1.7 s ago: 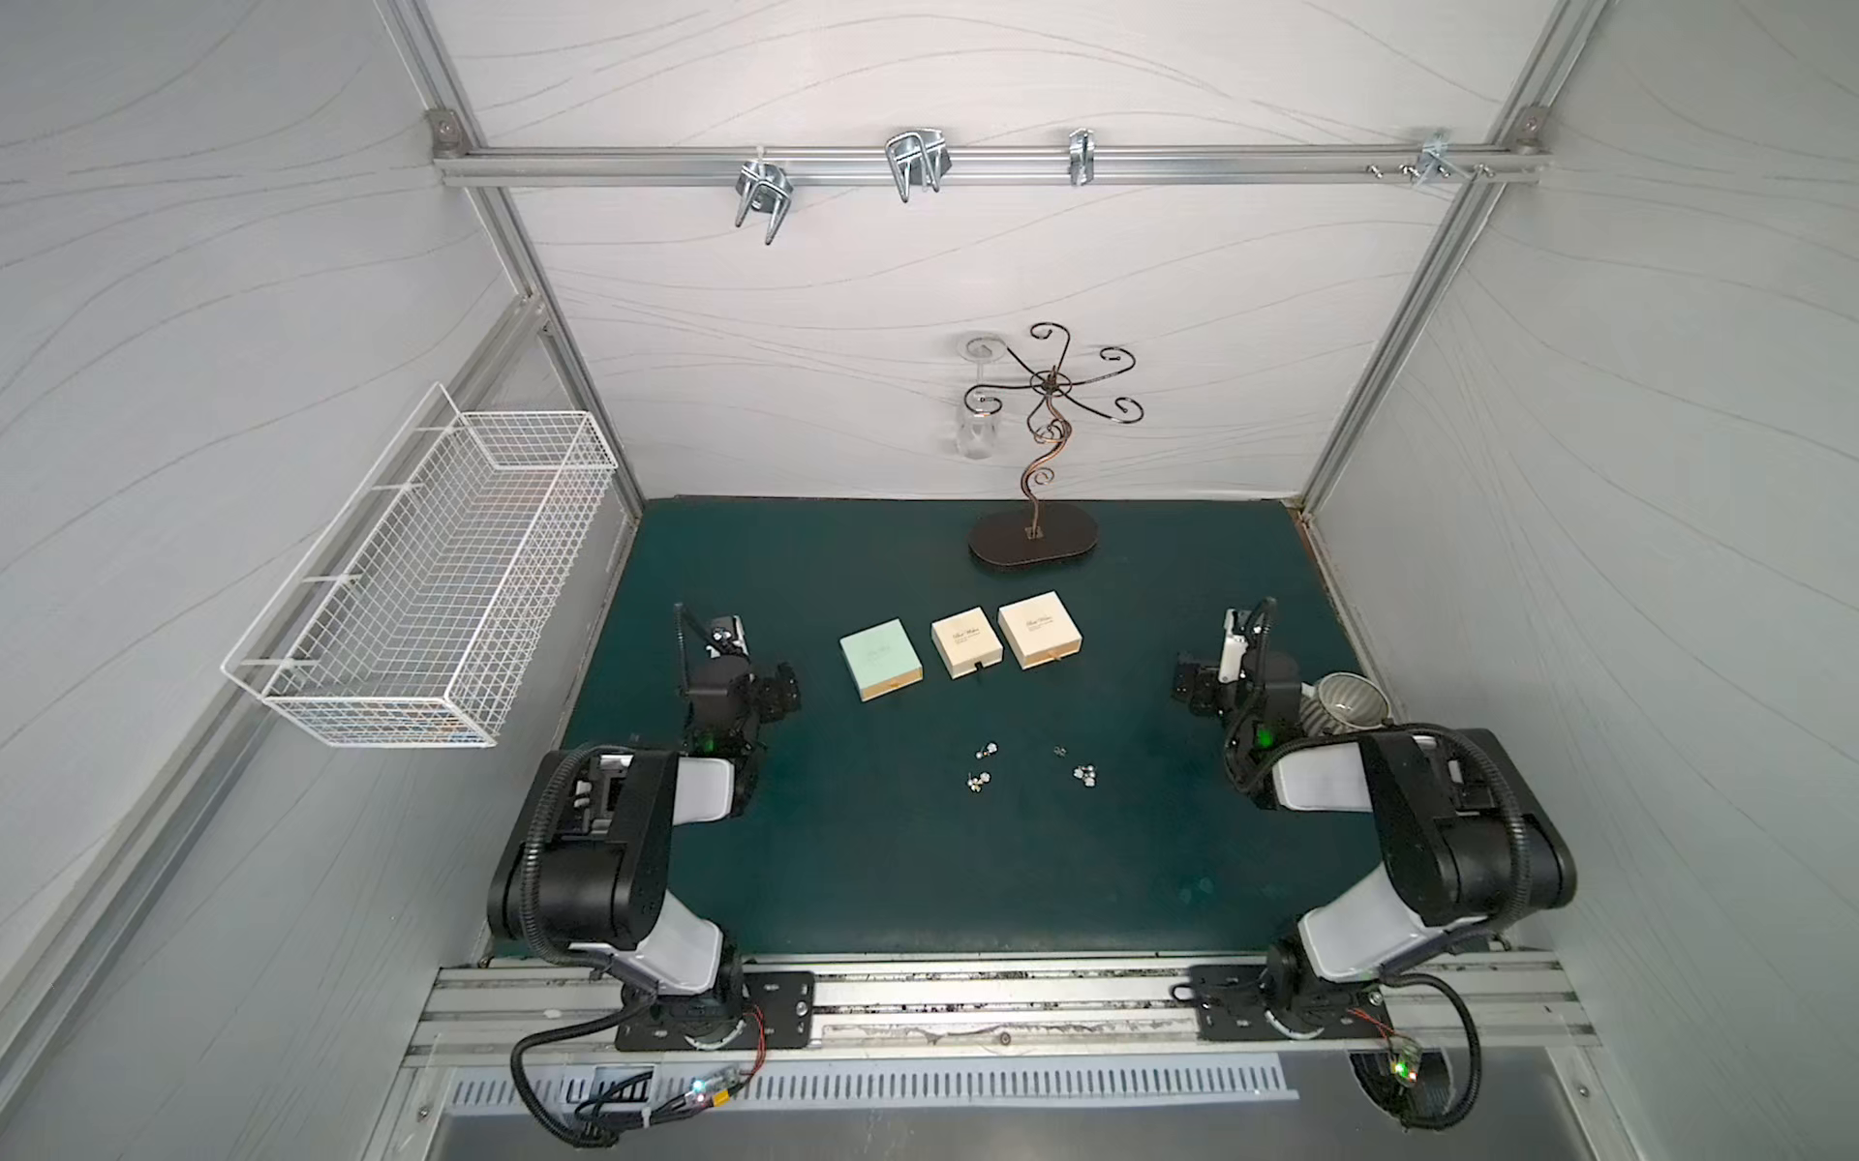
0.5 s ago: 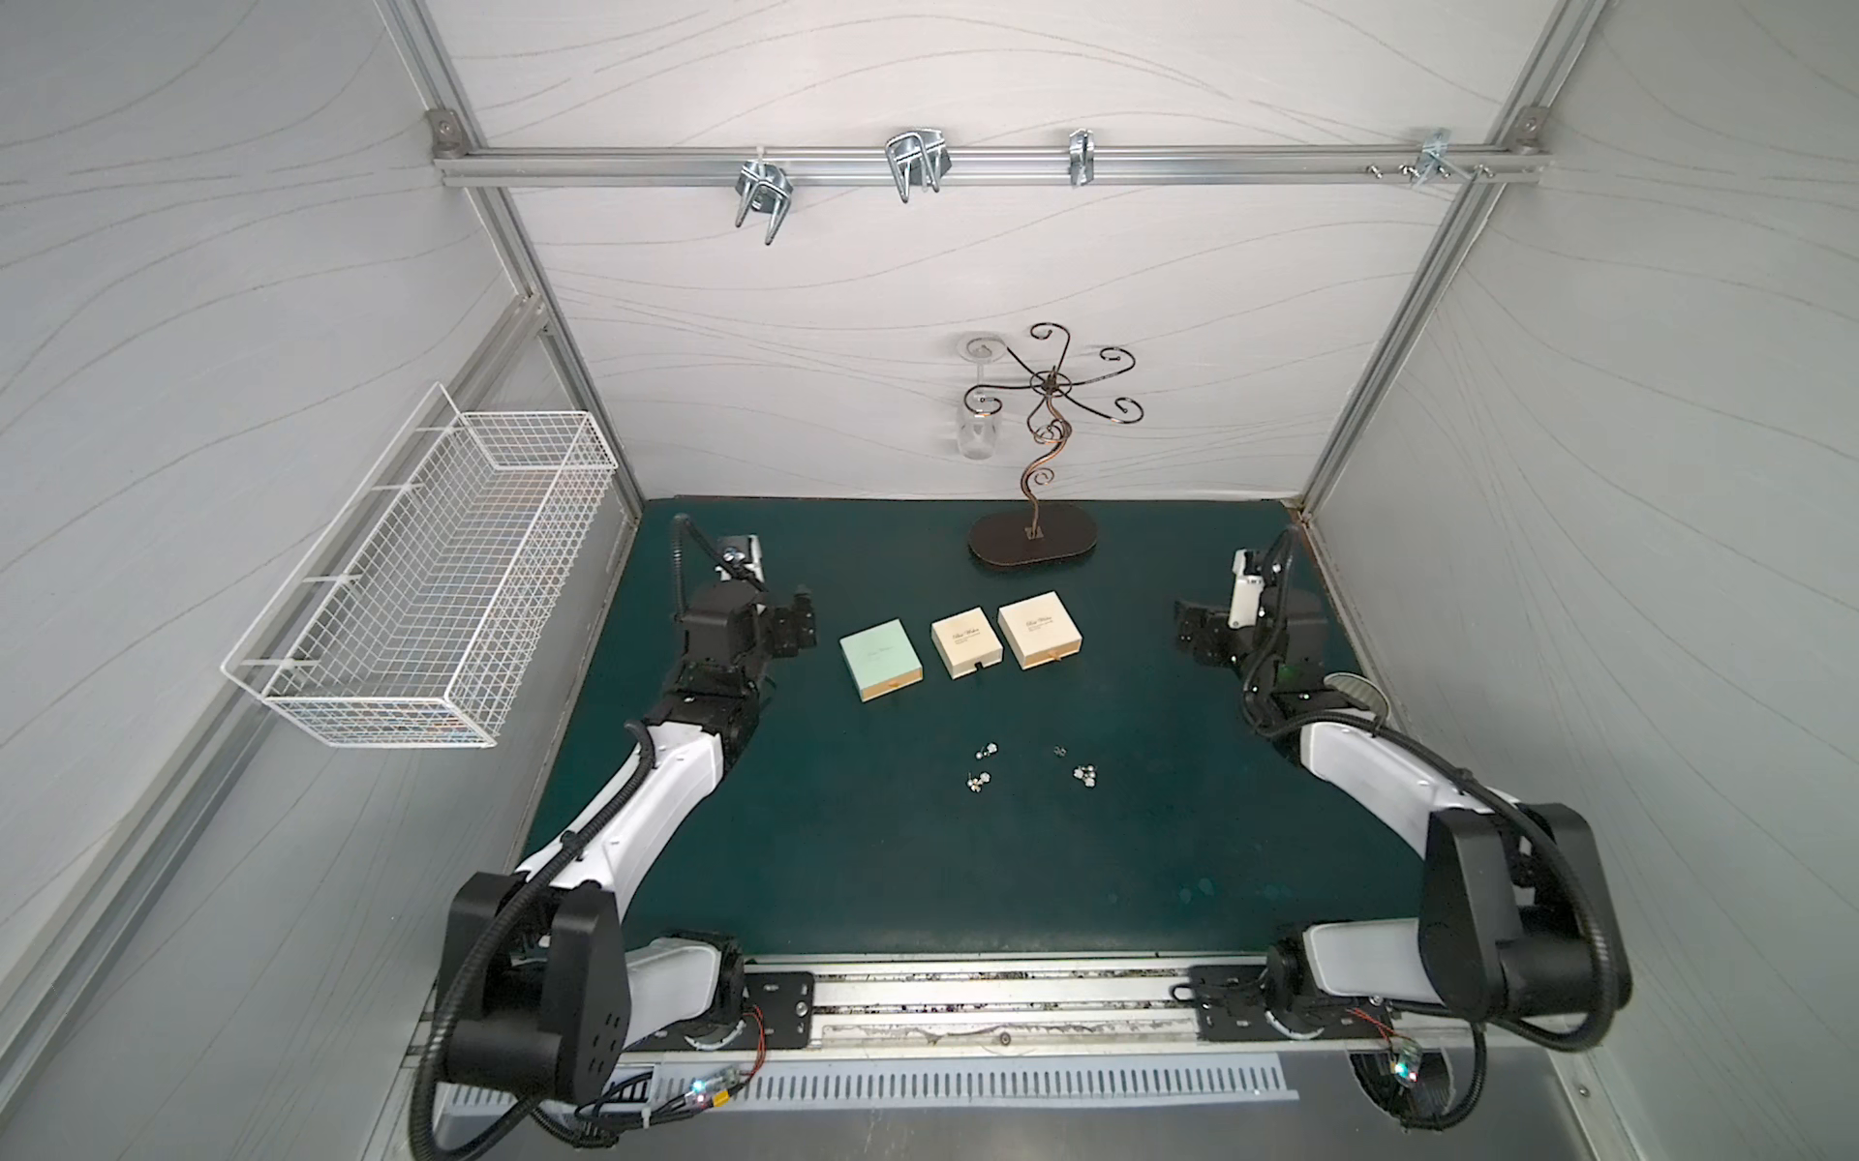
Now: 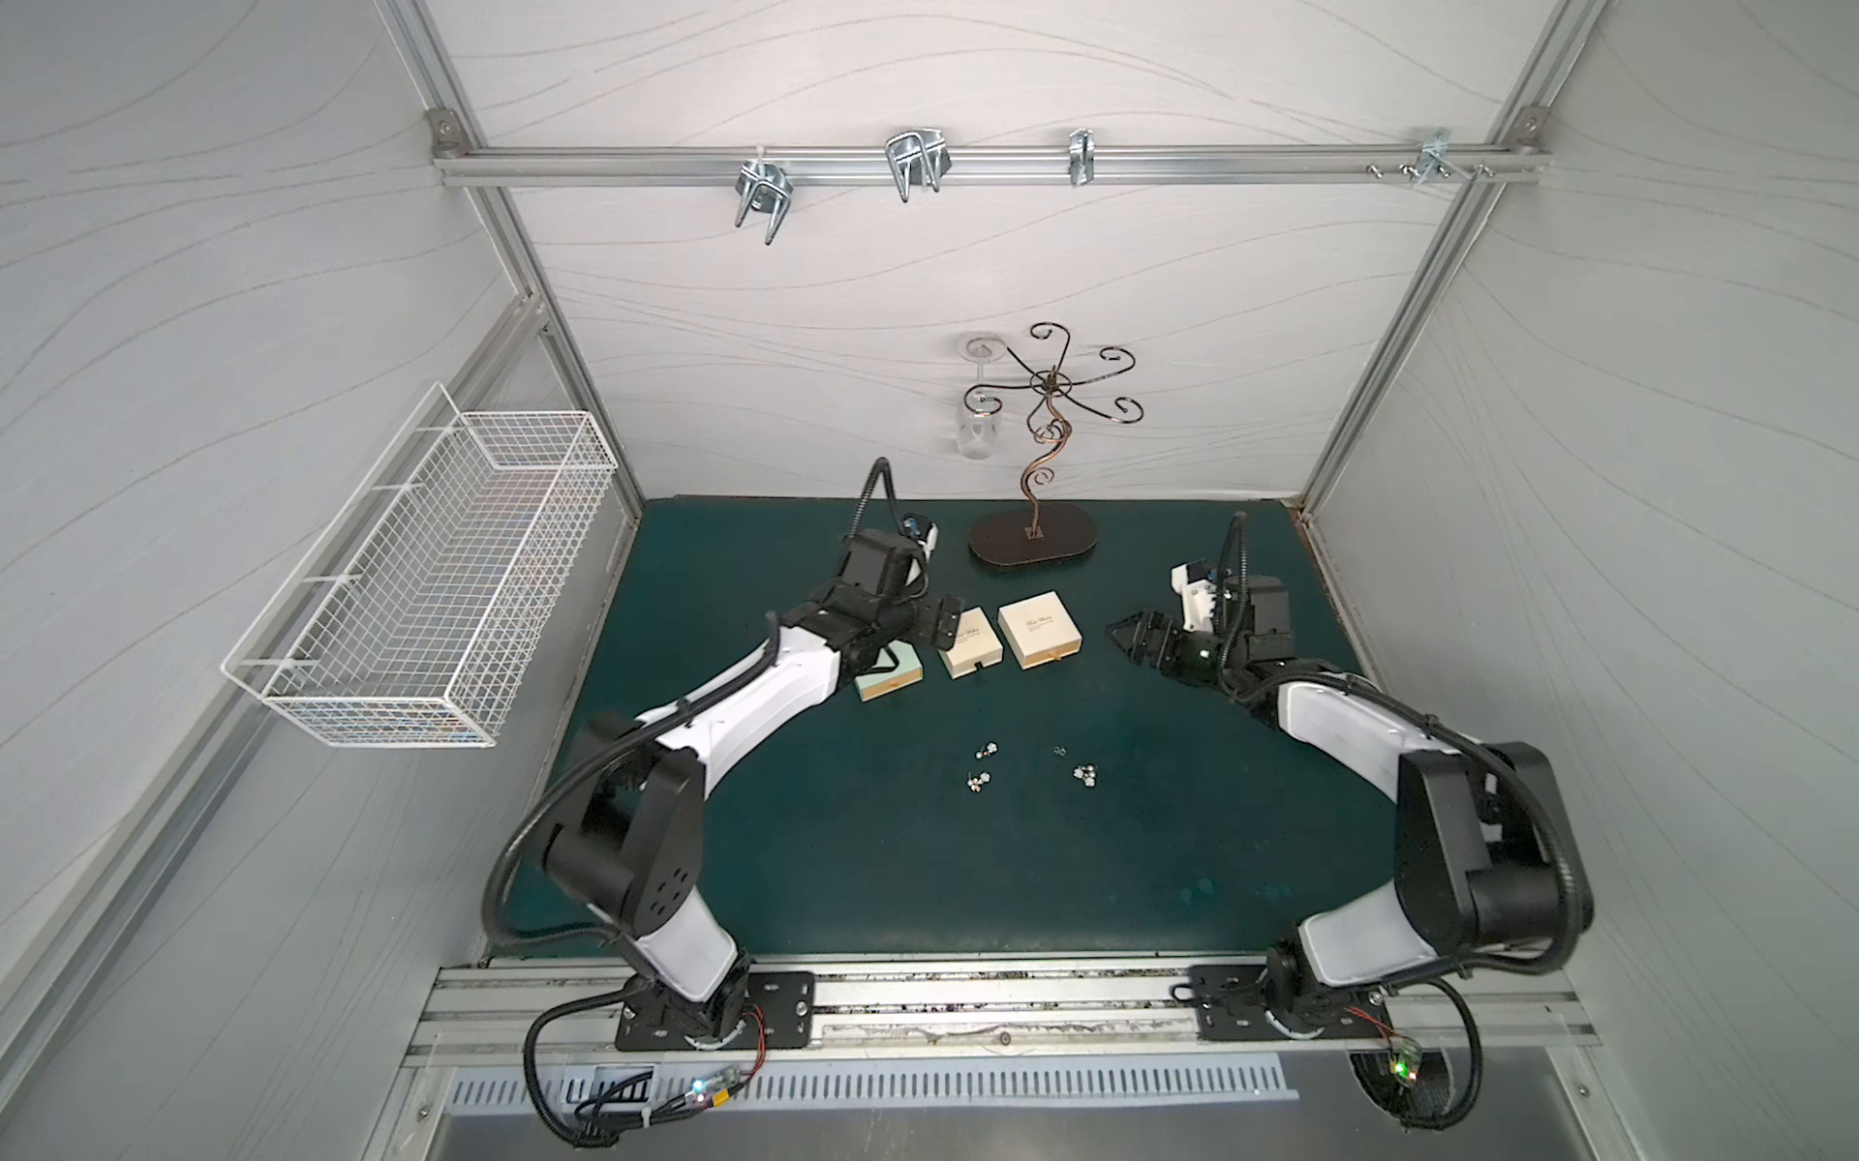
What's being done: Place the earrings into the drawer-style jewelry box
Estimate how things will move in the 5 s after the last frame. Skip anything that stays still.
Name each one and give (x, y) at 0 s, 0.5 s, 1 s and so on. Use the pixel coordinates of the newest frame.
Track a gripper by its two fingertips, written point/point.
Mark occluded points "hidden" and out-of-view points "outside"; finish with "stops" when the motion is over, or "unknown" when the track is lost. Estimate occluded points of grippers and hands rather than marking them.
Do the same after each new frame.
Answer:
left gripper: (950, 647)/(959, 604) (1004, 639)/(1016, 598) (1040, 635)/(1054, 596) stops
right gripper: (1115, 644)/(1110, 624) (1087, 648)/(1083, 633) (1065, 654)/(1062, 643) (1058, 660)/(1055, 650) (1054, 662)/(1051, 654) (1053, 667)/(1053, 658) (1058, 676)/(1058, 667) (1063, 685)/(1063, 676) (1069, 694)/(1069, 685) (1078, 706)/(1078, 697) (1084, 714)/(1084, 704)

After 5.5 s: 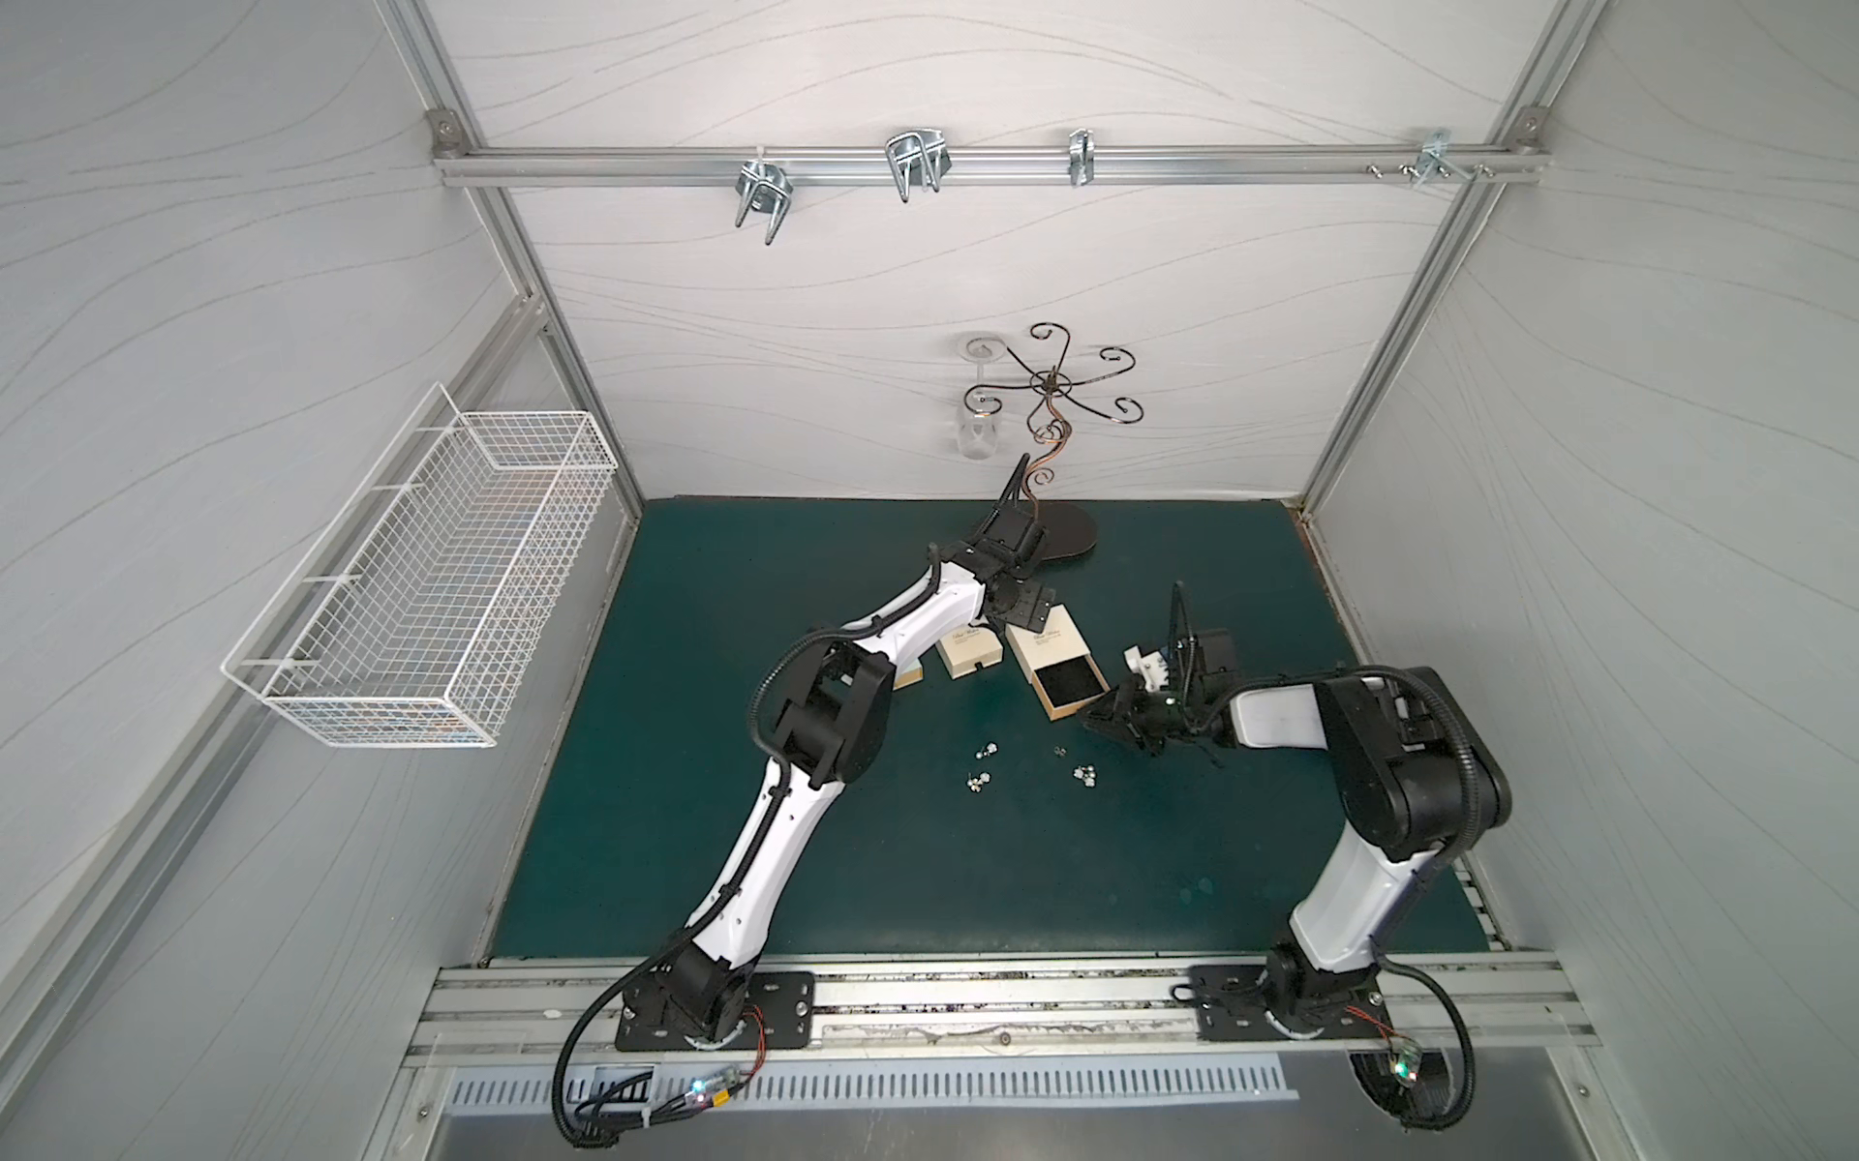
left gripper: (1037, 633)/(1054, 598) (1043, 612)/(1054, 578) (1007, 639)/(1020, 596) (974, 724)/(987, 681) (963, 781)/(979, 742) (969, 799)/(987, 765) stops
right gripper: (1086, 720)/(1086, 708) (1083, 697)/(1081, 685) (1095, 693)/(1092, 681) (1081, 710)/(1077, 697) (1072, 723)/(1065, 712) (1061, 738)/(1051, 730) (1064, 749)/(1051, 741) (1064, 752)/(1053, 746) (1062, 750)/(1054, 746) (1061, 740)/(1055, 736) (1062, 712)/(1056, 707)

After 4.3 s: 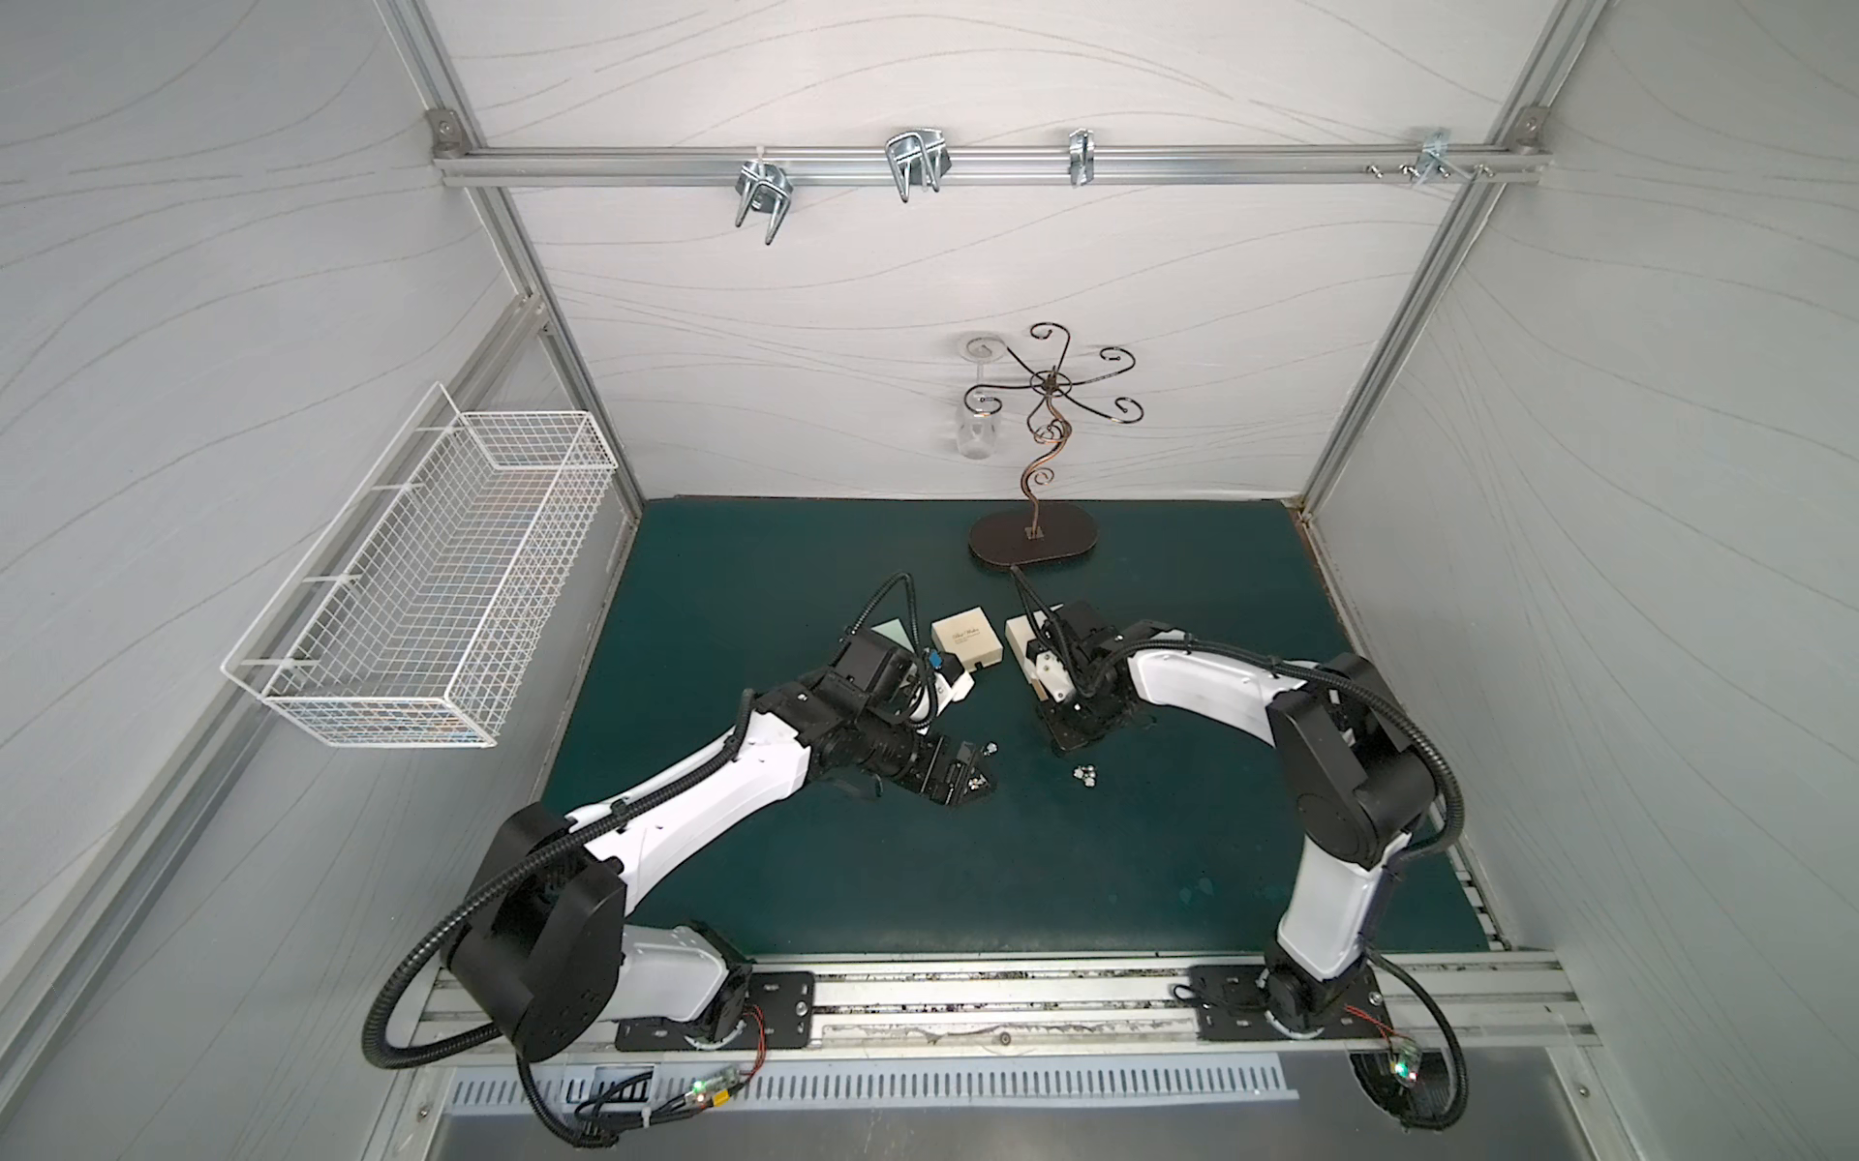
small pearl earring: (1057, 749) hidden hidden hidden hidden hidden (1078, 679) (1078, 679) (1078, 679) hidden hidden
right gripper: (1060, 749)/(1054, 746) (1062, 721)/(1056, 717) (1063, 694)/(1057, 688) (1066, 679)/(1060, 673) (1066, 679)/(1060, 673) (1062, 677)/(1053, 670) (1058, 664)/(1049, 656) (1088, 691)/(1078, 682) (1081, 759)/(1070, 748) (1028, 750)/(1017, 741) (998, 747)/(986, 738)

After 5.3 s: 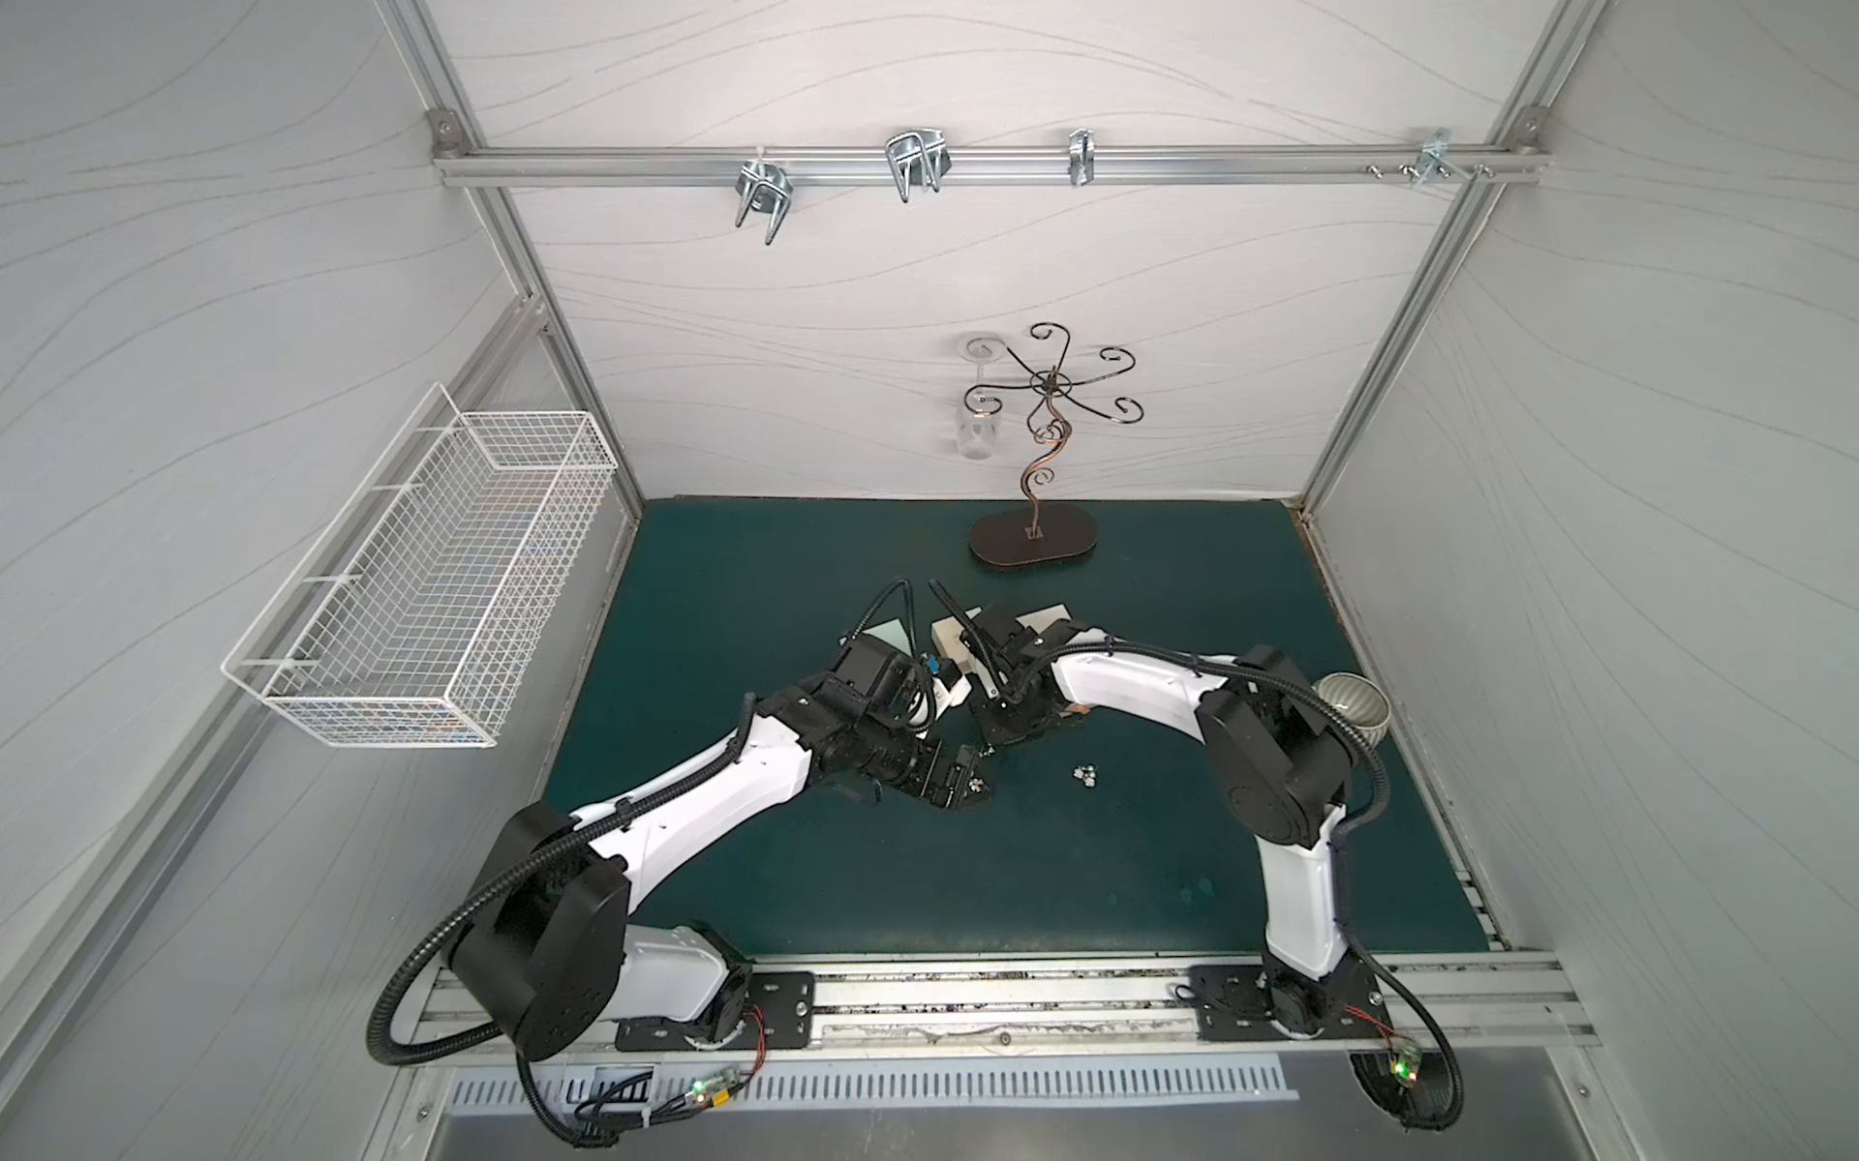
left gripper: (973, 801)/(990, 775) (973, 801)/(990, 775) (973, 801)/(990, 775) (973, 801)/(990, 775) (973, 801)/(990, 775) (973, 801)/(990, 775) (973, 801)/(990, 775) (973, 801)/(990, 775) (973, 801)/(990, 775) (961, 804)/(976, 766) (928, 812)/(937, 768)
right gripper: (990, 752)/(979, 743) (988, 752)/(979, 746) (990, 755)/(982, 749) (1010, 756)/(1001, 749) (1025, 759)/(1016, 750) (1026, 763)/(1015, 755) (1028, 768)/(1016, 759) (1030, 767)/(1019, 758) (1066, 752)/(1054, 743) (1028, 775)/(1017, 763) (993, 785)/(979, 776)

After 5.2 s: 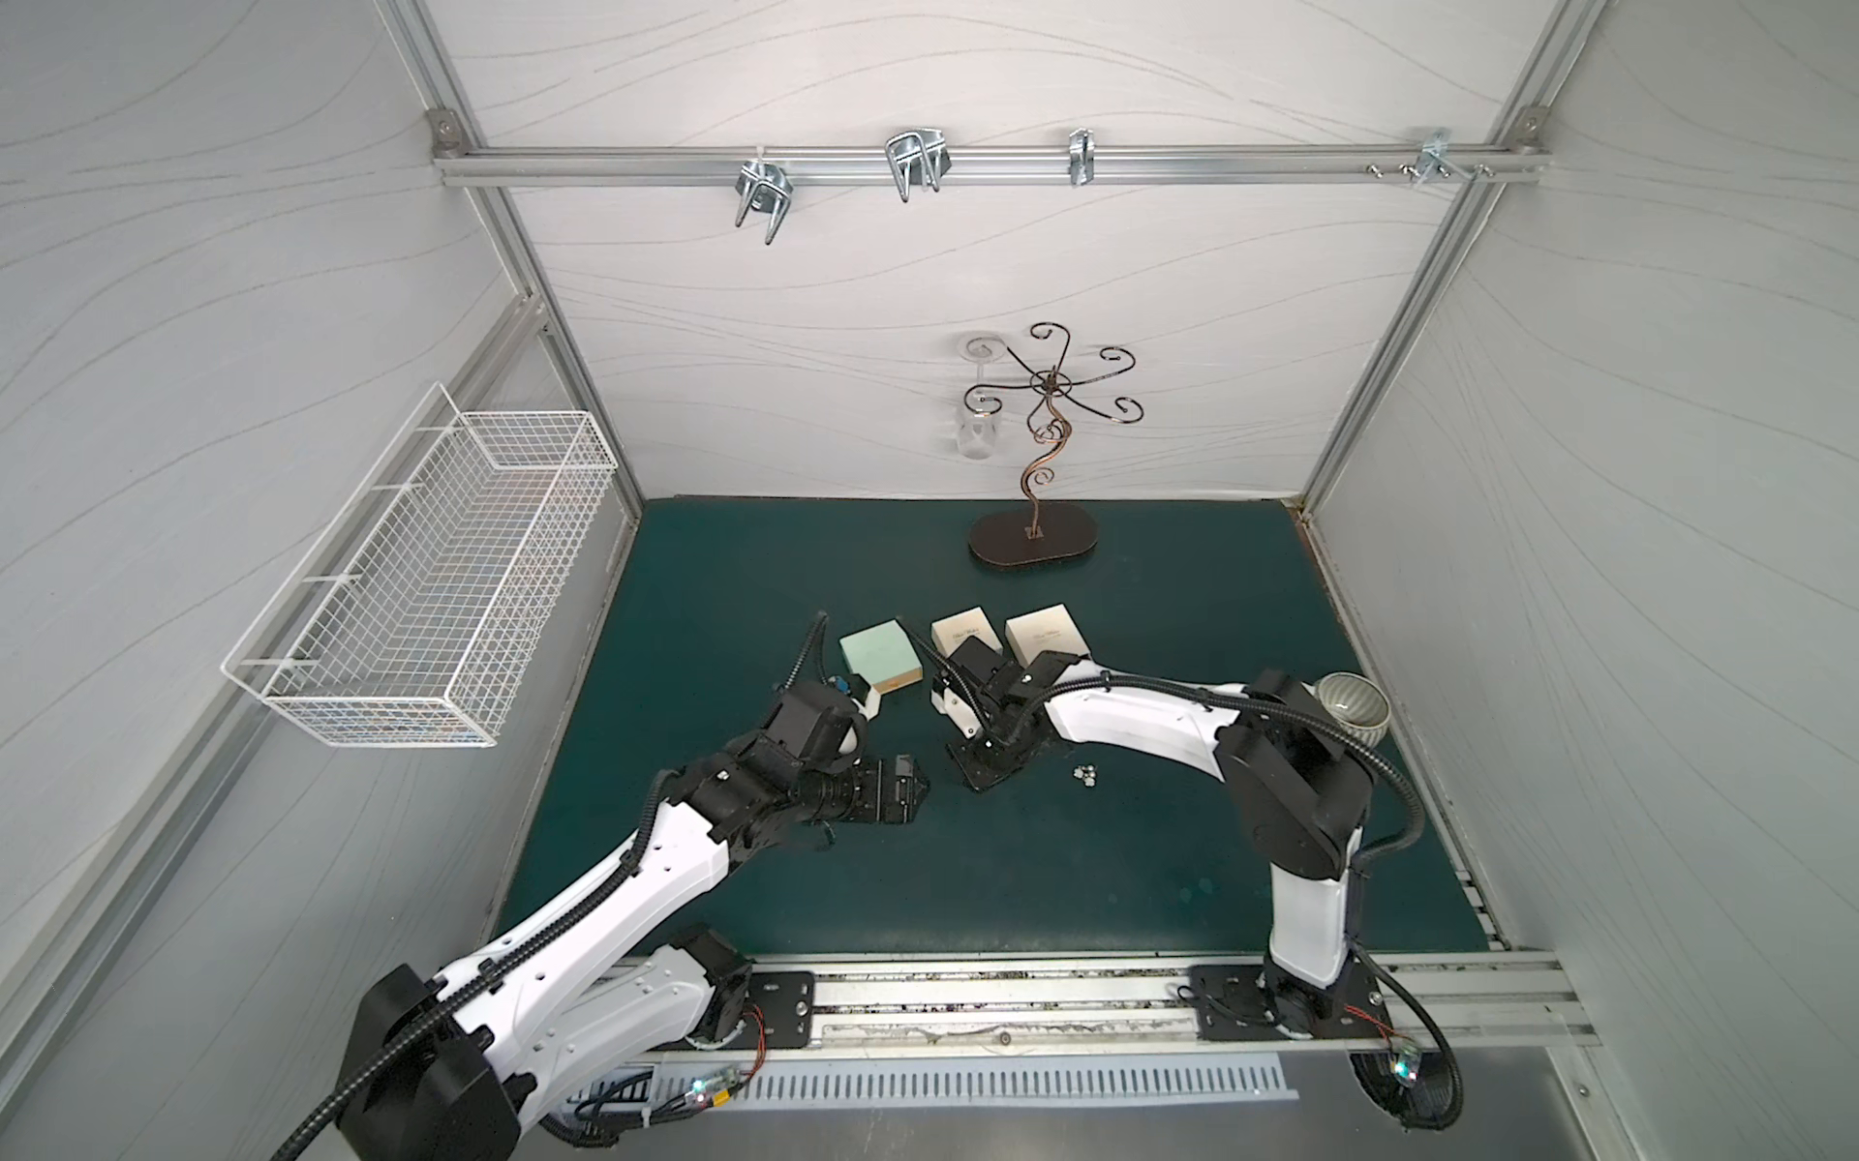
small pearl earring: (976, 787) hidden hidden hidden hidden (1051, 682) stops
left gripper: (915, 816)/(921, 769) (918, 824)/(924, 781) (918, 827)/(924, 784) (925, 816)/(931, 773) (939, 793)/(948, 749) (949, 784)/(957, 738) (952, 784)/(961, 740) (985, 727)/(996, 687) (1028, 657)/(1039, 624) (1049, 623)/(1061, 597) (1059, 611)/(1068, 585)
right gripper: (979, 789)/(964, 781) (982, 795)/(967, 787) (979, 795)/(970, 787) (1009, 759)/(1001, 750) (1072, 686)/(1066, 677) (1066, 686)/(1060, 678) (1073, 673)/(1065, 664) (1111, 700)/(1104, 679) (1134, 735)/(1126, 706) (1125, 737)/(1117, 708) (1104, 727)/(1095, 698)

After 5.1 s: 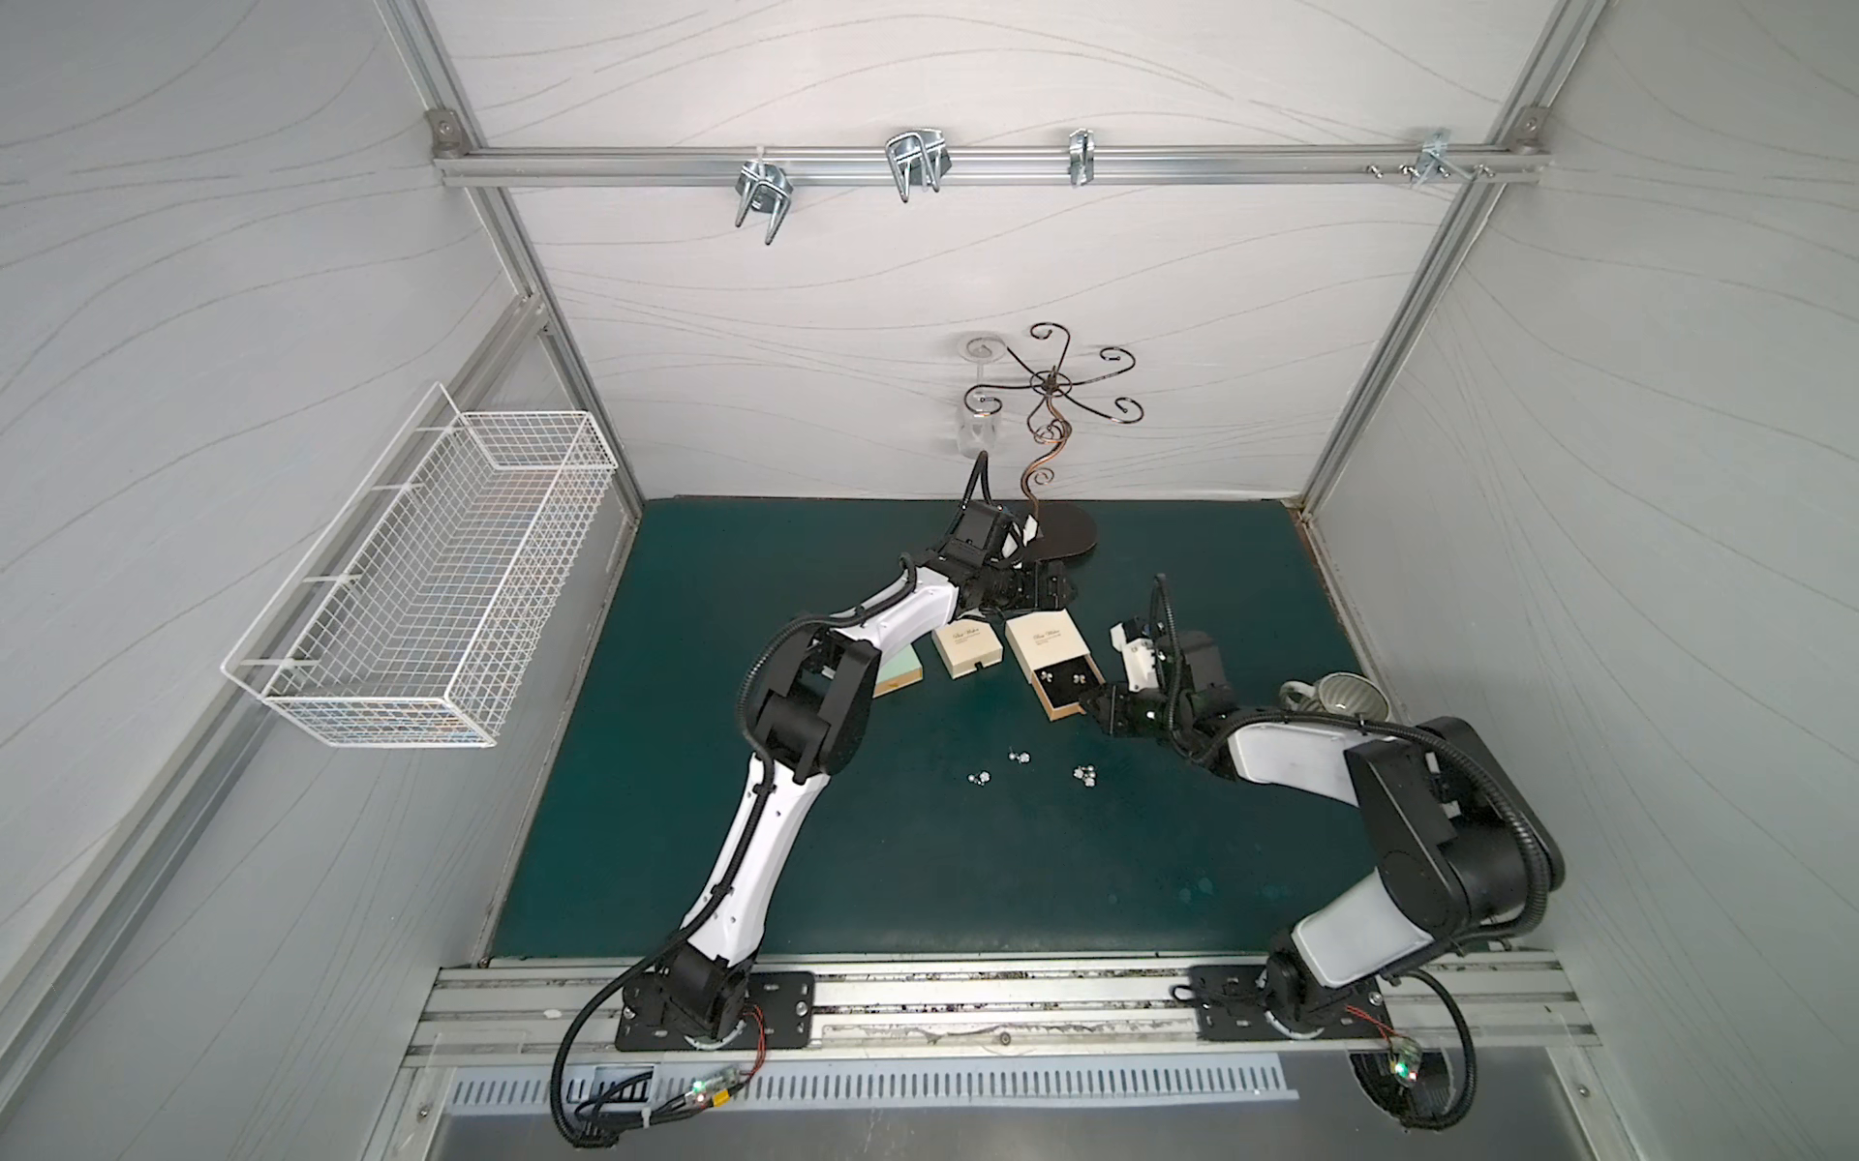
left gripper: (1060, 610)/(1069, 583) (1060, 612)/(1069, 583) (1061, 612)/(1070, 583) (1063, 612)/(1072, 583) (1063, 612)/(1072, 583) (1063, 612)/(1072, 583) (1042, 598)/(1049, 569) (984, 596)/(988, 563) (945, 621)/(953, 586) (950, 639)/(963, 604) (959, 644)/(973, 610)
right gripper: (1101, 726)/(1092, 697) (1097, 724)/(1088, 697) (1090, 716)/(1081, 689) (1083, 704)/(1074, 675) (1076, 693)/(1070, 666) (1072, 691)/(1067, 665) (1084, 691)/(1080, 663) (1035, 680)/(1031, 657) (984, 672)/(980, 658) stops

